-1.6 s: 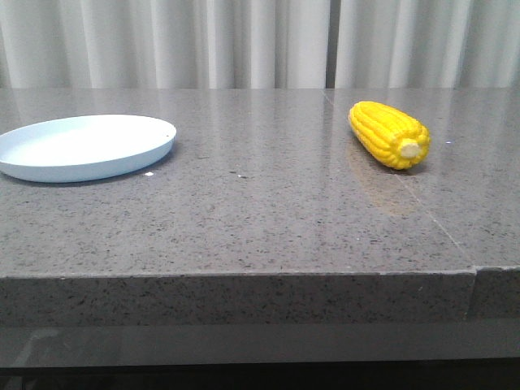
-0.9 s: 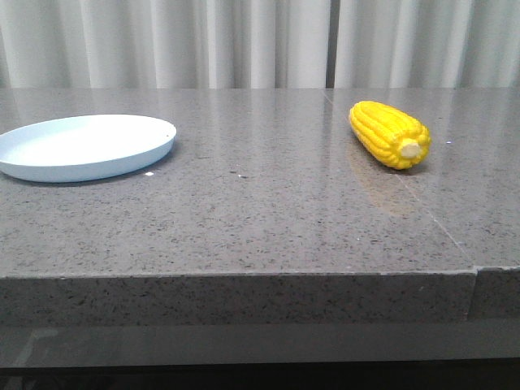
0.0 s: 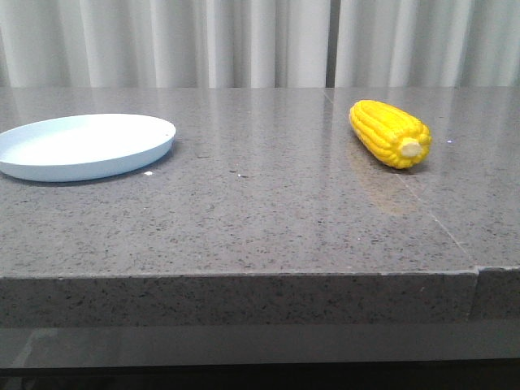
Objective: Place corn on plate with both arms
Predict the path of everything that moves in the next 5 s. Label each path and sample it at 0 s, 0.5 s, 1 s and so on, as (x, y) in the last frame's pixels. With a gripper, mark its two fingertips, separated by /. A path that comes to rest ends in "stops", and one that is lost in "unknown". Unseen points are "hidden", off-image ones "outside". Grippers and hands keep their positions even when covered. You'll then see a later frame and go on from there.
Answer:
light blue plate: (85, 148) (85, 148) (85, 148) (85, 148) (85, 148) (85, 148) (85, 148) (95, 148) (122, 106) (214, 133) (216, 149)
robot's left gripper: outside outside outside outside outside outside/(8, 103) outside/(38, 141) (7, 143)/(14, 143) (50, 75)/(51, 75) (139, 106)/(140, 106) (102, 69)/(135, 63)

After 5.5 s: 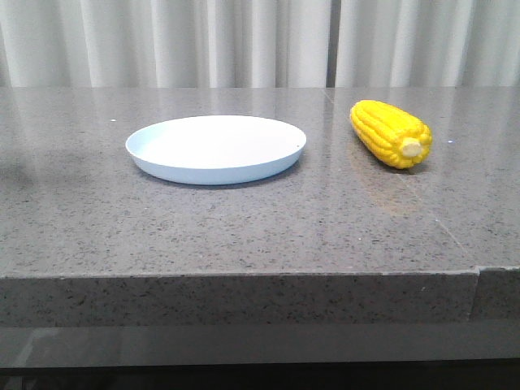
yellow corn cob: (390, 135) (390, 135) (390, 135) (390, 135) (390, 135) (390, 135) (390, 134) (385, 108) (353, 88) (250, 98) (234, 130)
robot's right gripper: outside outside outside outside outside outside (368, 87)/(422, 99) (364, 131)/(397, 139) (336, 65)/(369, 82) (219, 93)/(254, 114) (208, 112)/(254, 139)

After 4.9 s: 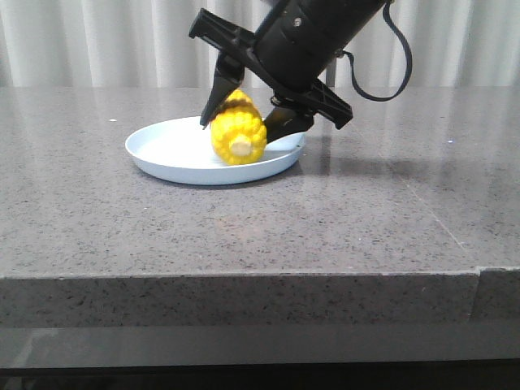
yellow corn cob: (237, 128) (222, 134) stops
robot's right gripper: (211, 114)/(251, 137) (243, 48)/(292, 84) outside outside outside outside outside stops

